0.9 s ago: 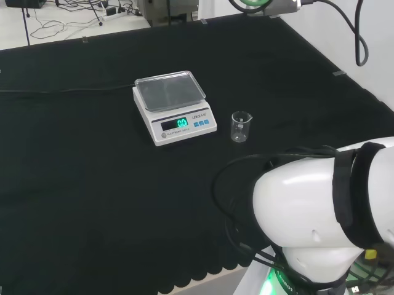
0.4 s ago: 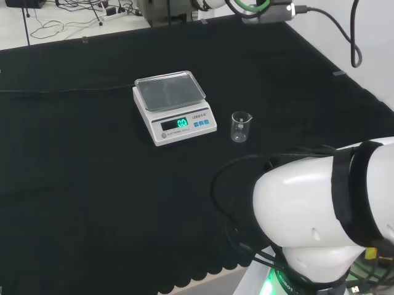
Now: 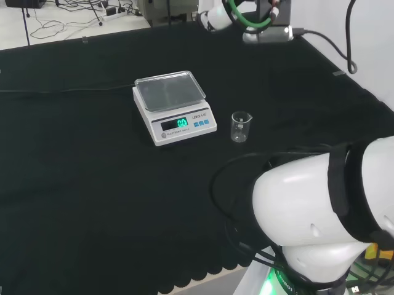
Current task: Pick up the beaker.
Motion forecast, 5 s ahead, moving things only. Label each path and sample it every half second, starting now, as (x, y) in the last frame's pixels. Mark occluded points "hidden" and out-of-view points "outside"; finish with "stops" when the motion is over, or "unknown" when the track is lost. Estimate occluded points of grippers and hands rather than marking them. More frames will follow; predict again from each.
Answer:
robot's hand: (210, 4) (208, 31) (205, 55) (213, 69) (229, 81) (224, 97) (216, 97) (214, 101) (223, 109) (231, 117) (233, 127)

